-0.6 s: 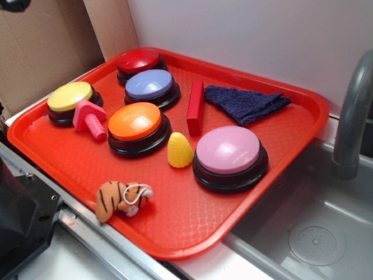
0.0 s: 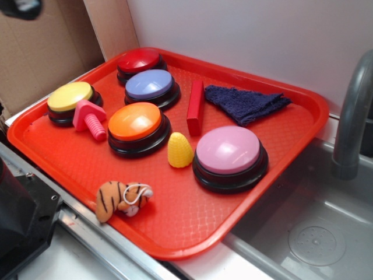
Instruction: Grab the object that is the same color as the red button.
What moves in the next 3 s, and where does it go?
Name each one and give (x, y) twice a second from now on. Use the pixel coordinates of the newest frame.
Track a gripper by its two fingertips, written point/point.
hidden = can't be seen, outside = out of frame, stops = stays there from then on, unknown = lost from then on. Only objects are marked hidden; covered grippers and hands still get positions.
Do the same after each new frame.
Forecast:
red rectangular block: (195, 108) (195, 108) (195, 108) (195, 108) (195, 108) (192, 107) (188, 105)
robot's right gripper: (3, 11)/(36, 19) (81, 40)/(127, 44) (141, 81)/(188, 78) (169, 102)/(212, 100) (179, 110)/(220, 110) (192, 113)/(215, 113) (187, 105)/(207, 108)

